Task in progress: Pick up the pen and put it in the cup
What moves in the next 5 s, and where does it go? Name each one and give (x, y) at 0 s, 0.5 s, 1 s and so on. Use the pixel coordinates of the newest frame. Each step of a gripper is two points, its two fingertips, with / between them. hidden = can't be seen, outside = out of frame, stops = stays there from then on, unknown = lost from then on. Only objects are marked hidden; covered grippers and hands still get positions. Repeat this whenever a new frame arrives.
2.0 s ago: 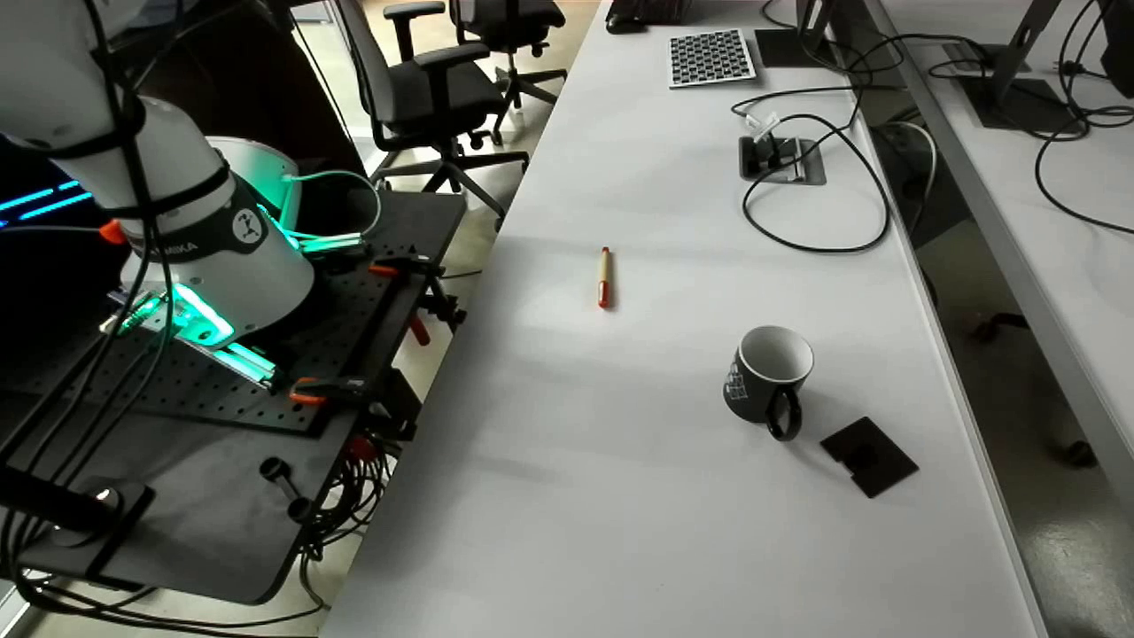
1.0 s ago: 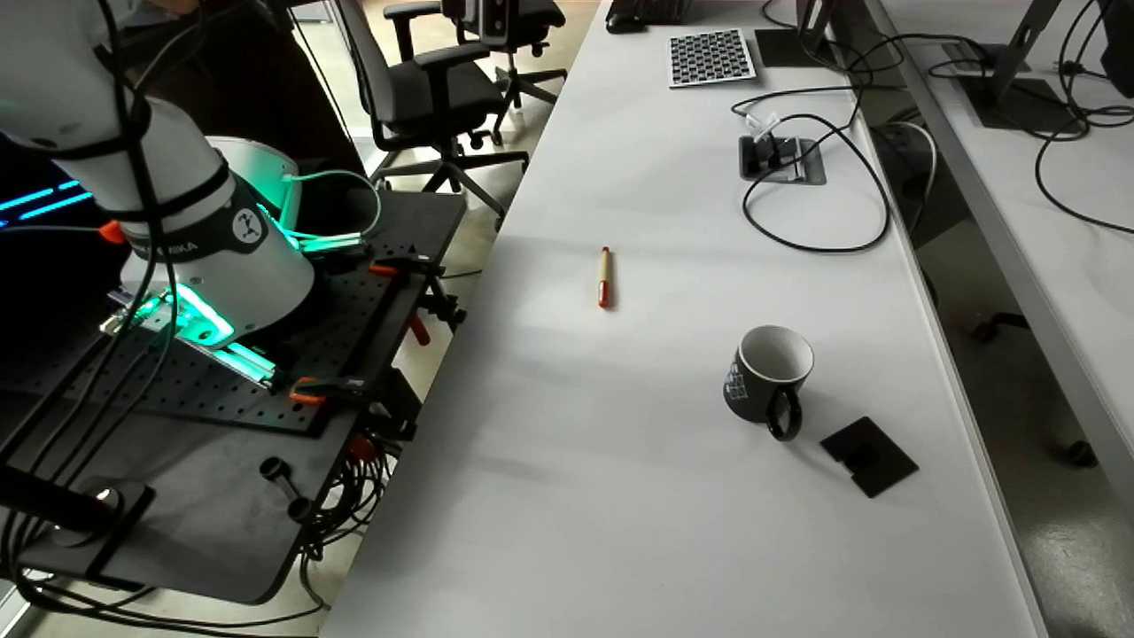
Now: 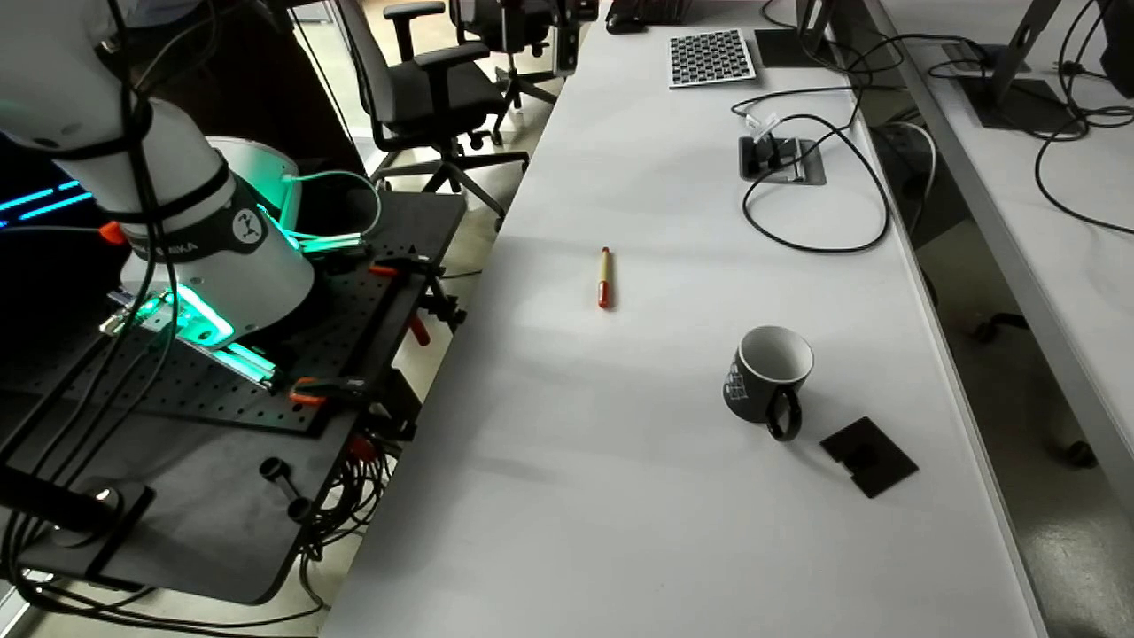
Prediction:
gripper: (568, 77)/(521, 56) (604, 111)/(545, 89) (592, 170)/(534, 139) (606, 198)/(552, 168) (611, 215)/(558, 185) (610, 216)/(556, 188) (603, 226)/(549, 203) (609, 225)/(557, 205) (620, 232)/(568, 215) (616, 240)/(565, 223) (611, 244)/(561, 227)

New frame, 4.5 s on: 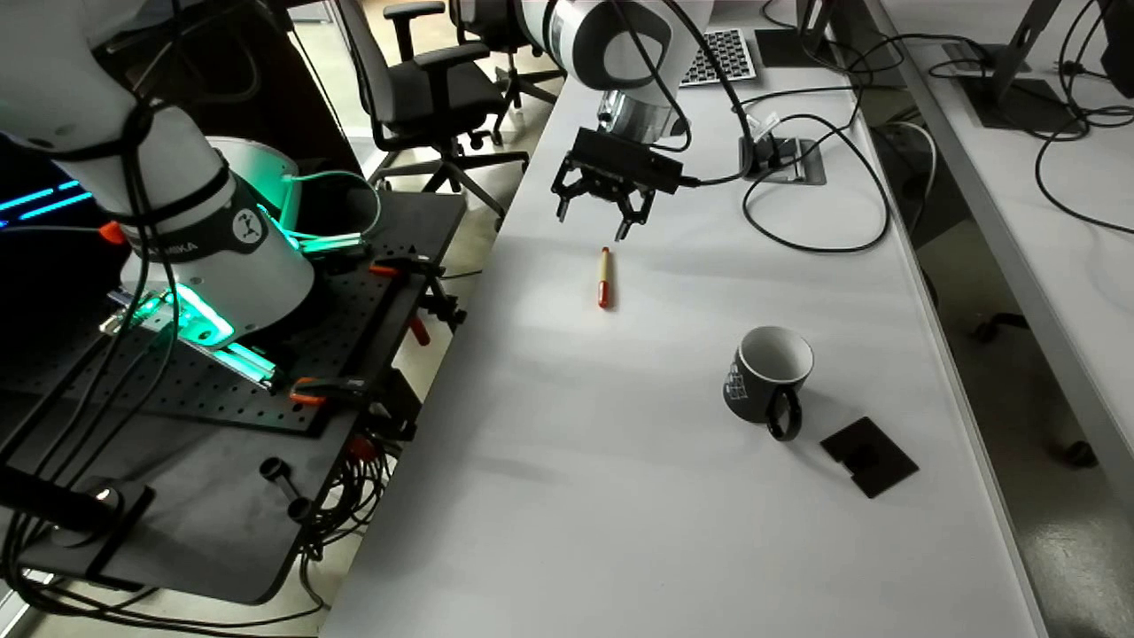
gripper: (616, 240)/(565, 223) (610, 244)/(560, 228) (609, 249)/(560, 235) (610, 250)/(562, 236) (613, 252)/(564, 238) (618, 252)/(569, 238) (618, 262)/(570, 247) (617, 262)/(569, 247) (616, 262)/(571, 249) (601, 263)/(582, 257) (598, 259)/(591, 257)

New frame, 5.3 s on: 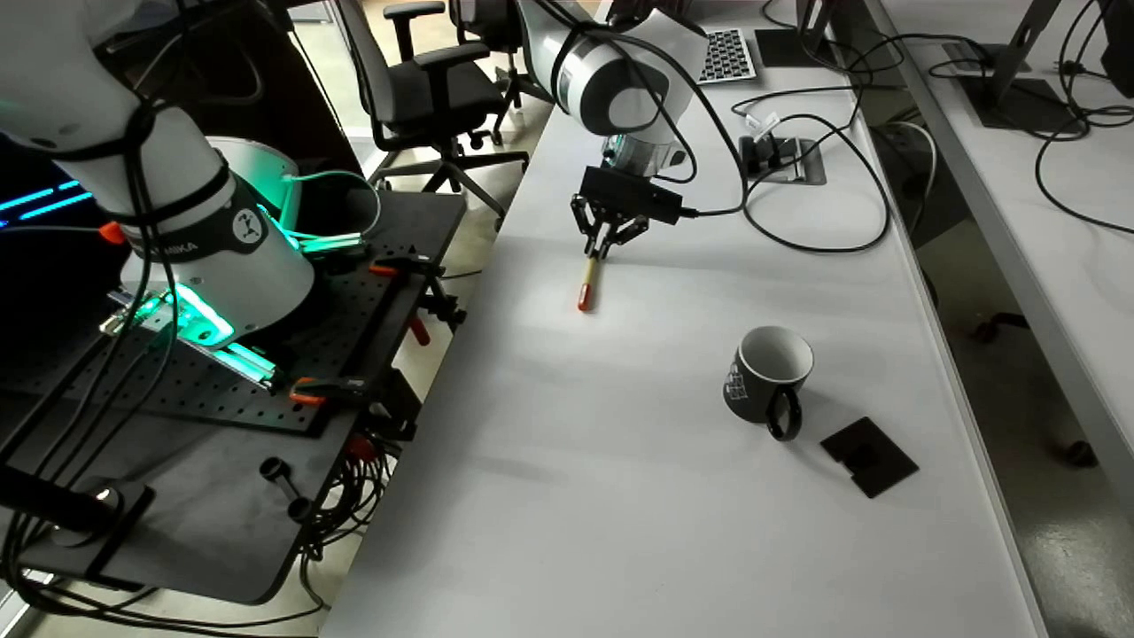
tan pen with red cap: (588, 280) (592, 277) (597, 259) (607, 232) (619, 208) (625, 195) (622, 193) (649, 172) (696, 151) (724, 151) (734, 154)
gripper: (598, 259)/(591, 257) (601, 257)/(594, 255) (607, 239)/(600, 237) (617, 212)/(609, 210) (630, 175)/(622, 175) (630, 160)/(622, 160) (629, 160)/(621, 160) (656, 137)/(648, 137) (719, 95)/(710, 96) (754, 99)/(745, 100) (757, 100)/(748, 100)

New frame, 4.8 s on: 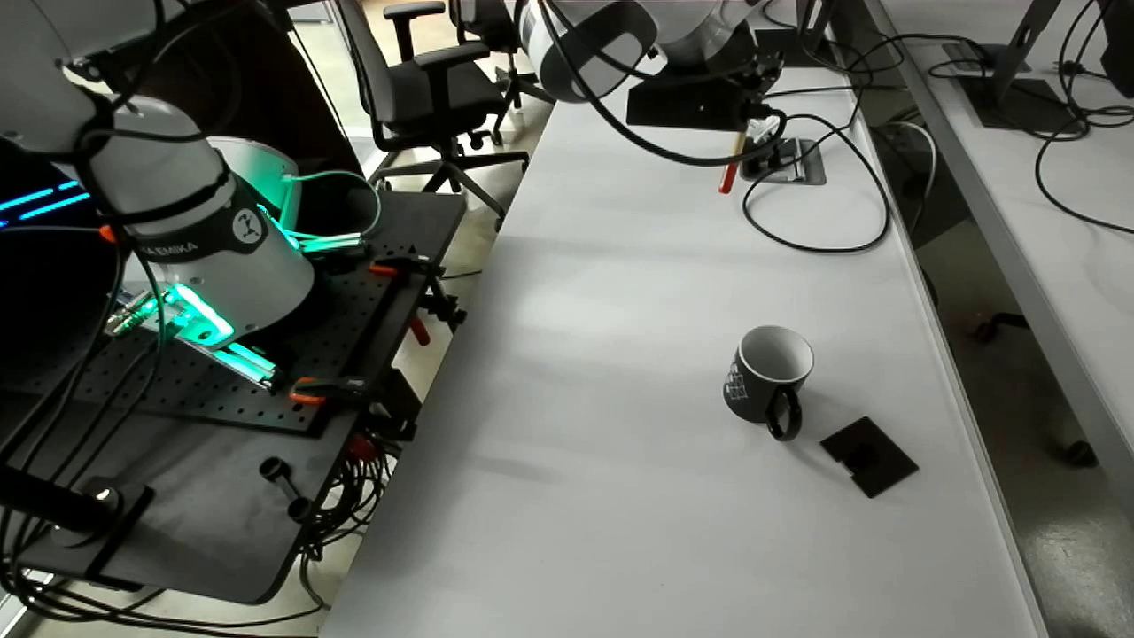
tan pen with red cap: (734, 154) (736, 154) (773, 147) (808, 162) (844, 177) (874, 194) (823, 228) (788, 255) (775, 264) (781, 262) (789, 275)
gripper: (757, 100)/(748, 100) (757, 101)/(748, 101) (803, 88)/(793, 87) (858, 102)/(847, 101) (896, 123)/(885, 120) (933, 140)/(922, 136) (890, 180)/(880, 174) (832, 224)/(825, 218) (826, 230)/(819, 224) (831, 228)/(824, 222) (845, 241)/(838, 234)

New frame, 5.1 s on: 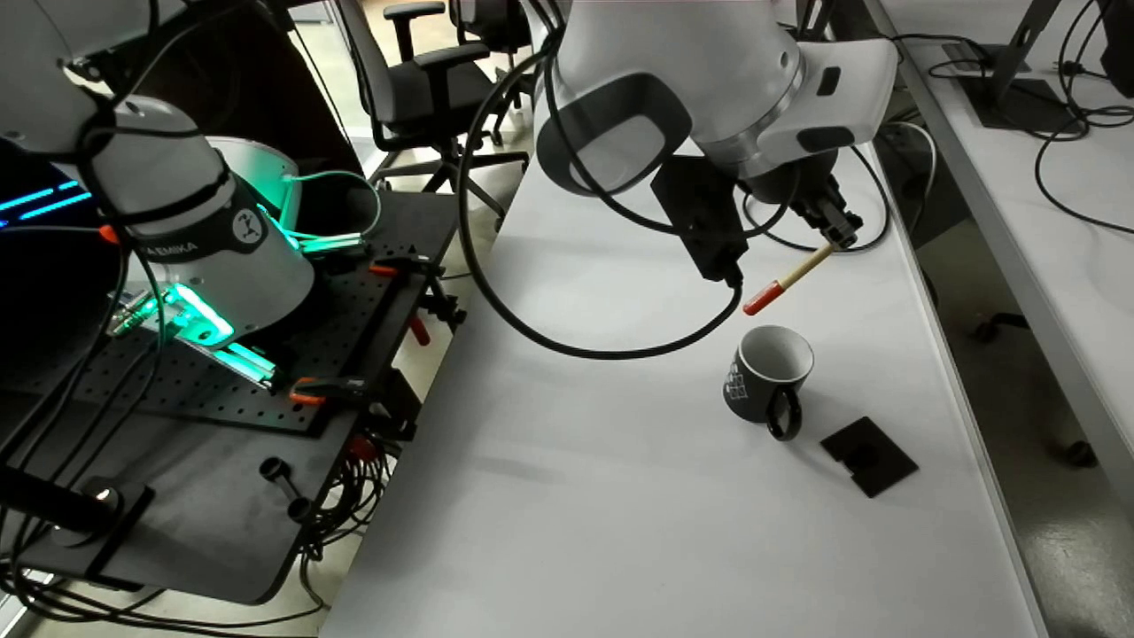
tan pen with red cap: (790, 276) (794, 286) (792, 300) (787, 314) (796, 311) (804, 305) (803, 305) (803, 305) (797, 321) (787, 350) (785, 356)
gripper: (845, 244)/(838, 237) (849, 255)/(843, 247) (852, 268)/(846, 260) (844, 291)/(839, 283) (855, 286)/(849, 277) (865, 277)/(859, 269) (862, 278)/(856, 269) (862, 278)/(856, 269) (862, 278)/(856, 269) (871, 294)/(843, 252) (875, 301)/(836, 242)

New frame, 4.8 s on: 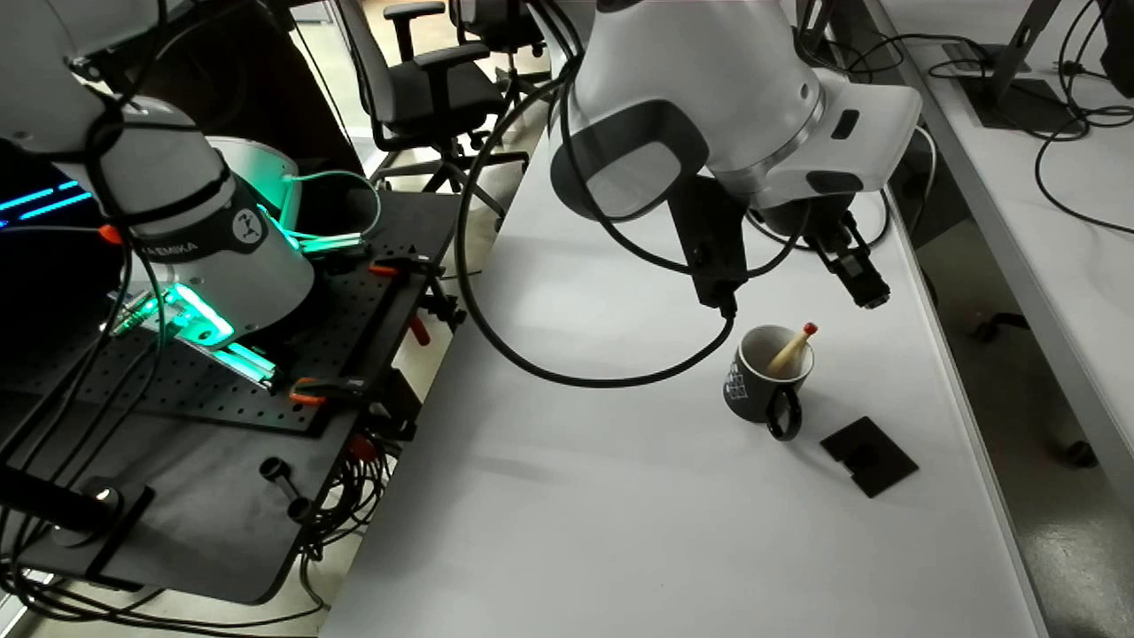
gripper: (875, 301)/(836, 242) (875, 301)/(835, 242) (879, 249)/(827, 203) (916, 183)/(846, 155) (904, 151)/(826, 139) (852, 83)/(773, 89) (864, 76)/(781, 83) (896, 53)/(805, 63) (921, 70)/(832, 68) (955, 70)/(868, 59) (952, 78)/(870, 64)

